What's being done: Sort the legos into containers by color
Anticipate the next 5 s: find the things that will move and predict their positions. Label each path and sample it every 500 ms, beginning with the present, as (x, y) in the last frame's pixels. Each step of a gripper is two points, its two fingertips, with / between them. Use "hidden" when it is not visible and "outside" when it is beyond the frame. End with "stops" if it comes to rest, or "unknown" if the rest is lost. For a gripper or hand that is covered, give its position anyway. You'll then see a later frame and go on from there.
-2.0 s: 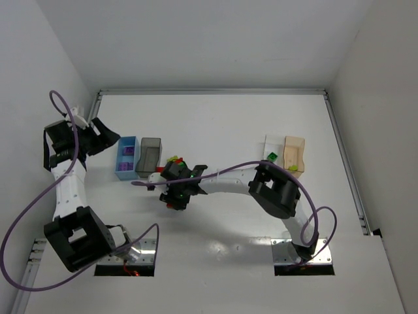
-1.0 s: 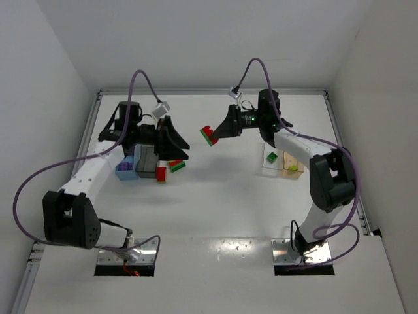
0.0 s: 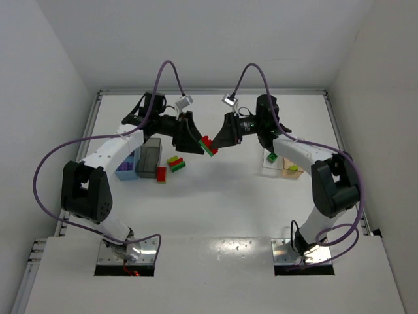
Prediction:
red lego brick: (210, 145) (219, 135) (228, 126) (233, 120) (214, 136) (215, 137) (249, 120) (285, 105) (286, 113) (285, 114) (272, 115)
flat green lego plate: (206, 148) (199, 151) (192, 154) (182, 154) (153, 142) (153, 146) (208, 146) (267, 148) (276, 157) (272, 155) (270, 154)
robot's left gripper: (207, 145)/(205, 152) (208, 147)/(207, 151) (205, 156)/(204, 160) (182, 153)/(183, 157) (150, 141)/(155, 143) (149, 144)/(154, 146) (206, 150)/(210, 153) (268, 140)/(272, 142) (277, 152)/(282, 154) (267, 146)/(279, 151) (248, 106)/(264, 114)
robot's right gripper: (209, 147)/(209, 146) (208, 148)/(207, 148) (223, 125)/(223, 125) (236, 120)/(237, 119) (214, 138)/(216, 136) (215, 138)/(217, 136) (251, 116)/(256, 114) (286, 107)/(293, 106) (284, 114)/(290, 114) (282, 115)/(288, 115) (284, 109)/(291, 109)

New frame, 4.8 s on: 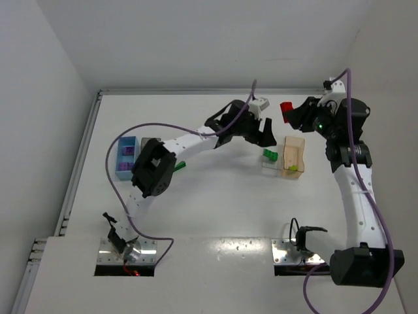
red lego brick: (287, 112) (239, 120) (169, 133) (152, 149) (149, 162) (149, 164) (149, 164) (149, 164) hidden (149, 164) (149, 164)
robot's left gripper: (263, 136)/(276, 142) (136, 72)/(157, 69) (89, 115)/(108, 107) (76, 127)/(94, 118) (80, 129)/(97, 120) (93, 128)/(107, 124) (152, 138)/(164, 147) (151, 153)/(158, 170) (159, 160)/(157, 179) (164, 167)/(161, 185) (164, 165)/(162, 182)
robot's right gripper: (285, 112)/(292, 112) (243, 120)/(247, 119) (170, 133)/(174, 130) (150, 153)/(154, 150) (146, 157)/(151, 152) (150, 152)/(160, 143) (227, 120)/(239, 111) (237, 135)/(248, 127) (237, 137)/(248, 129) (239, 139)/(251, 131) (240, 140)/(252, 132)

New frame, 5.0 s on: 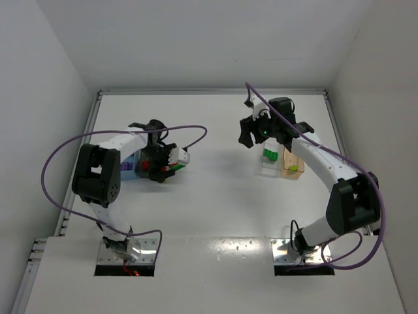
red lego brick: (161, 173) (162, 173) (170, 167) (177, 163) (179, 159) (179, 155) (178, 155) (170, 148) (170, 148) (169, 143) (168, 139)
long lime lego brick: (161, 176) (162, 176) (173, 169) (182, 165) (185, 162) (185, 157) (184, 157) (176, 150) (176, 150) (175, 145) (174, 141)
robot's left gripper: (164, 165)/(162, 182) (163, 170)/(162, 183) (170, 157)/(171, 171) (182, 155)/(180, 169) (184, 152)/(181, 166) (185, 150)/(182, 164) (184, 150)/(181, 164) (174, 144)/(173, 158) (174, 142)/(173, 157) (174, 136)/(173, 151) (171, 134)/(170, 149)
robot's right gripper: (240, 140)/(252, 132) (239, 141)/(251, 133) (230, 153)/(240, 146) (217, 150)/(220, 149) (198, 156)/(200, 158) (184, 155)/(186, 157) (184, 156)/(184, 158) (192, 158)/(192, 158) (183, 147)/(185, 150) (171, 147)/(172, 149) (172, 146)/(173, 149)

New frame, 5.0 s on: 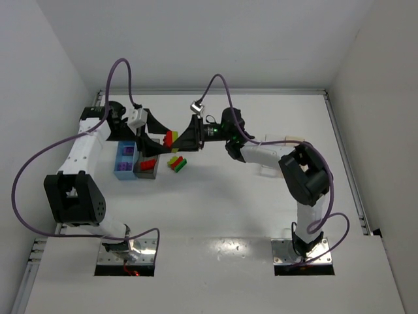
red lego brick: (168, 139) (162, 139) (176, 142) (179, 138) (177, 136) (166, 132) (170, 122) (174, 110) hidden (145, 152) (148, 154)
long lime lego brick: (174, 141) (169, 141) (182, 144) (185, 140) (184, 137) (200, 131) (224, 127) (246, 127) (259, 129) (261, 129) (263, 129)
robot's left gripper: (171, 134)/(171, 149) (166, 134)/(166, 149) (182, 136)/(179, 152) (184, 132)/(182, 148) (180, 129)/(178, 144) (170, 126)/(170, 141) (175, 118)/(174, 130) (170, 104)/(180, 111) (142, 139)/(156, 140) (140, 152)/(153, 151) (140, 153)/(156, 151)
robot's right gripper: (172, 146)/(173, 149) (194, 140)/(195, 142) (187, 138)/(188, 143) (181, 139)/(181, 142) (182, 135)/(183, 138) (201, 130)/(201, 132) (225, 126)/(227, 127) (244, 127)/(249, 127) (257, 131)/(263, 130) (259, 130)/(265, 129) (261, 129)/(266, 129)

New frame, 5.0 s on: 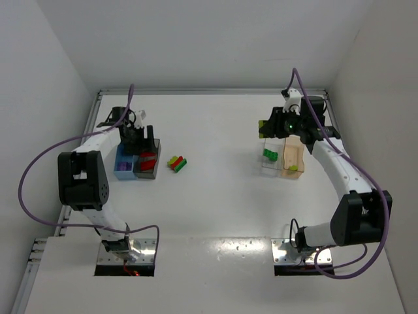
long lime lego brick: (263, 129) (265, 128) (284, 137) (293, 152) (295, 156) stops
robot's left gripper: (141, 153)/(156, 152) (138, 126)/(152, 127) (149, 115)/(165, 121) (151, 118)/(167, 125) (161, 130)/(174, 135) (178, 135)/(187, 148) (174, 153)/(173, 169) (171, 149)/(166, 167) (175, 152)/(168, 170) (178, 156)/(171, 173) (178, 161)/(174, 171)
robot's right gripper: (261, 130)/(266, 129) (263, 129)/(269, 128) (287, 137)/(294, 136) (292, 151)/(298, 150) (286, 148)/(301, 147) (280, 139)/(294, 137) (277, 141)/(290, 138) (277, 141)/(290, 138) (277, 142)/(289, 139) stops

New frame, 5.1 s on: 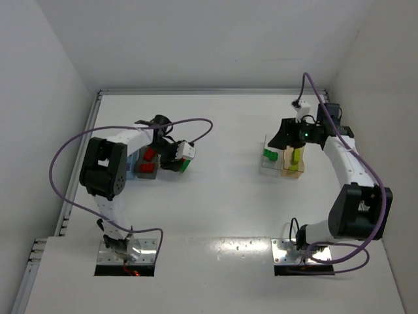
long green lego brick: (185, 165) (223, 153) (225, 146) (226, 146) (237, 146) (266, 148) (271, 159) (270, 163) stops
red lego brick: hidden (218, 150) (219, 145) (220, 145) (218, 144) (207, 141) (208, 141) (211, 143) (220, 153) stops
robot's left gripper: (181, 160)/(178, 171) (214, 148)/(218, 160) (216, 144)/(222, 155) (216, 145)/(222, 156) (208, 141)/(215, 152) (201, 138)/(208, 148) (201, 138)/(208, 148) (207, 142)/(213, 152) (220, 154)/(223, 165) (215, 151)/(221, 161) (214, 150)/(220, 160)
robot's right gripper: (268, 144)/(280, 143) (238, 147)/(245, 148) (223, 146)/(230, 147) (222, 147)/(224, 147) (239, 137)/(241, 137) (265, 151)/(270, 151) (269, 155)/(279, 155) (253, 152)/(261, 152) (230, 151)/(231, 151) (222, 154)/(227, 152) (221, 153)/(228, 151)

